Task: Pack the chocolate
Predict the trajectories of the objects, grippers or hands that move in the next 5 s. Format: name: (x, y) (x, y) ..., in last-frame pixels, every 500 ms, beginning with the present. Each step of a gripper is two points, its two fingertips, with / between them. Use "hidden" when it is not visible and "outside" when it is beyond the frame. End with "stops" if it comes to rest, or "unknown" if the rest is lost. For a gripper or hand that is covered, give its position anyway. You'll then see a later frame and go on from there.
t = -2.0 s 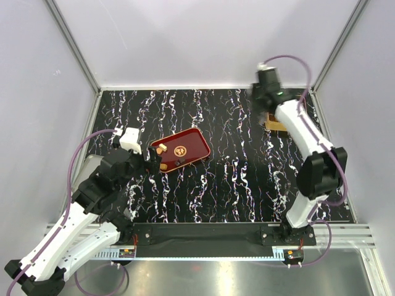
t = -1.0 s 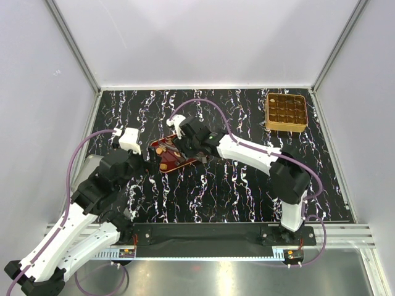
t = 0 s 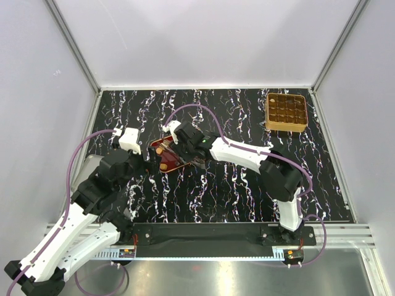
white chocolate piece: (163, 146) (163, 145) (164, 144) (192, 109) hidden hidden hidden hidden hidden hidden (294, 106)
metal tongs: (182, 155) (182, 154) (183, 154) (208, 125) (280, 117) (289, 113) (295, 109) (295, 110) (295, 109) (251, 118) (196, 148)
robot's right gripper: (180, 159)/(186, 153) (181, 158)/(188, 151) (182, 158)/(186, 153) (202, 131)/(207, 128) (278, 119)/(284, 120) (288, 116)/(294, 117) (295, 107)/(300, 109) (293, 110)/(299, 112) (292, 108)/(300, 111) (249, 115)/(257, 116) (189, 152)/(197, 147)

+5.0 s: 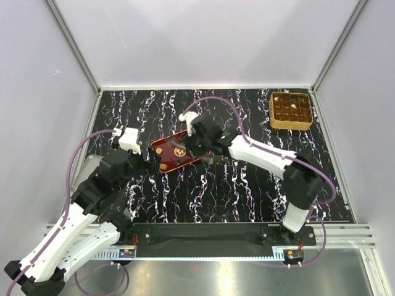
square caramel chocolate: (159, 150) (159, 150) (159, 150) (162, 148) (170, 144) (190, 129) hidden hidden hidden hidden hidden
metal tongs: (191, 150) (178, 158) (179, 158) (180, 158) (187, 154) (205, 139) (251, 119) (286, 112) (288, 113) (279, 116) (256, 119)
robot's right gripper: (187, 153)/(194, 148) (176, 161)/(182, 154) (176, 163)/(183, 156) (178, 162)/(183, 155) (182, 160)/(187, 154) (192, 151)/(197, 146) (246, 113)/(253, 112) (286, 108)/(293, 110) (285, 111)/(293, 113) (284, 109)/(293, 112) (277, 104)/(286, 107)

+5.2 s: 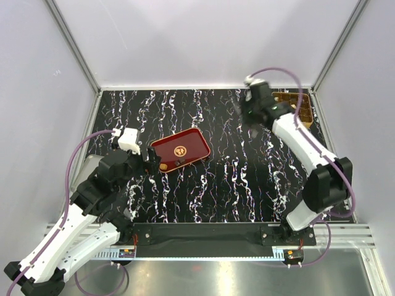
round caramel chocolate: (163, 166) (163, 166) (163, 166) (163, 166) (163, 165) (164, 160) (200, 134) (241, 108) hidden hidden hidden
metal tongs: (247, 120) (205, 154) (193, 162) (187, 169) (187, 170) (186, 167) (215, 145) (258, 118) (277, 111) (278, 113) (276, 110)
robot's right gripper: (241, 119)/(251, 119) (201, 158)/(210, 152) (188, 168)/(195, 160) (184, 174)/(190, 166) (185, 175)/(190, 168) (185, 172)/(190, 167) (194, 153)/(199, 149) (262, 116)/(268, 117) (273, 110)/(280, 111) (277, 112)/(284, 113) (276, 109)/(284, 111)

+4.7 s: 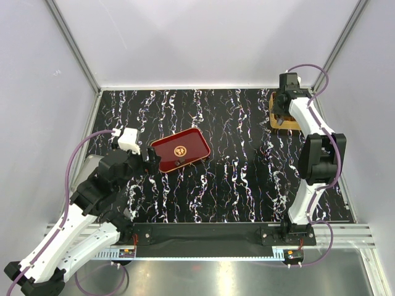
dark chocolate piece: (178, 163) (178, 163) (178, 163) (178, 163) (178, 163) (177, 162) hidden hidden (175, 157) (179, 146) hidden
metal tongs: (278, 113) (275, 109) (230, 137) (197, 164) (197, 171) (196, 171) (196, 169) (196, 168) (193, 167) (196, 157) (256, 120)
robot's right gripper: (276, 112)/(284, 114) (273, 108)/(281, 110) (216, 137)/(225, 134) (193, 168)/(199, 162) (192, 175)/(198, 169) (194, 175)/(200, 168) (192, 171)/(198, 165) (193, 171)/(199, 164) (190, 169)/(195, 164) (193, 159)/(197, 155) (248, 118)/(254, 117)

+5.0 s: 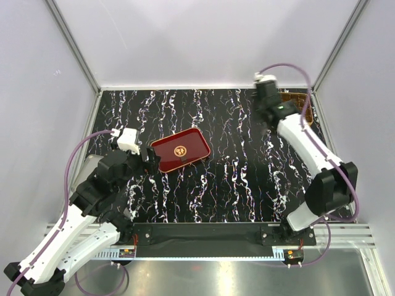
metal tongs: (261, 117) (281, 116) (280, 117) (279, 115) (246, 123) (214, 145) (198, 164) (196, 169) (194, 165) (232, 133) (269, 121)
robot's right gripper: (256, 115)/(262, 115) (279, 115)/(285, 116) (277, 118)/(283, 119) (276, 113)/(284, 115) (248, 117)/(257, 117) (204, 148)/(213, 145) (193, 172)/(201, 168) (192, 172)/(201, 167) (192, 169)/(199, 165) (226, 133)/(233, 132) (268, 118)/(275, 119)

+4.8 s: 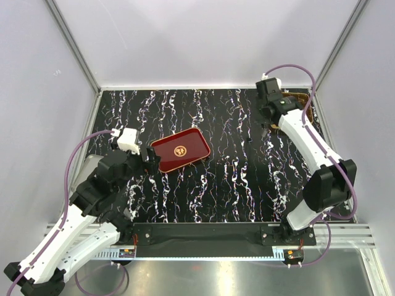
metal tongs: (262, 121) (283, 119) (291, 116) (292, 115) (292, 114) (285, 113) (248, 121) (243, 148) (237, 172) (231, 178) (229, 178)
robot's right gripper: (258, 120)/(266, 120) (279, 120)/(286, 122) (286, 119)/(292, 121) (288, 114)/(295, 117) (286, 115)/(295, 118) (284, 110)/(293, 113) (240, 123)/(249, 123) (235, 152)/(245, 152) (230, 169)/(241, 168) (224, 175)/(237, 174) (218, 163)/(239, 162)

